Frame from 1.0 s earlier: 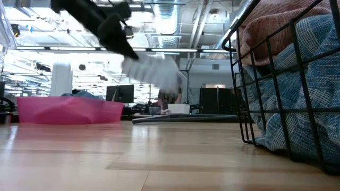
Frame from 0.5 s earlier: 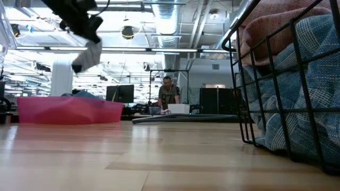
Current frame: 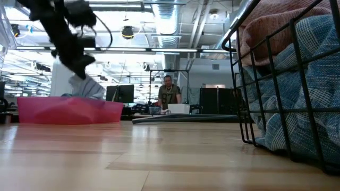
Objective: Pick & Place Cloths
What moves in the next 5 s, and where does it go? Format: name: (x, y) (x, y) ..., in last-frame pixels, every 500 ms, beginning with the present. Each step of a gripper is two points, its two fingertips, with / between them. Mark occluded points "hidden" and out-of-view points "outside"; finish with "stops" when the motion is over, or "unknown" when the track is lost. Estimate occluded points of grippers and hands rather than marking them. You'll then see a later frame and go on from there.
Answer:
robot's left gripper: (85, 77)/(85, 77) (86, 94)/(88, 94) (95, 75)/(103, 70) outside outside outside outside outside outside (76, 29)/(76, 29) (77, 35)/(77, 35)
robot's right gripper: outside/(294, 17) outside/(293, 17) outside/(288, 19) outside/(254, 27) outside outside outside/(267, 8) (272, 16)/(259, 41) (270, 26)/(260, 53) stops

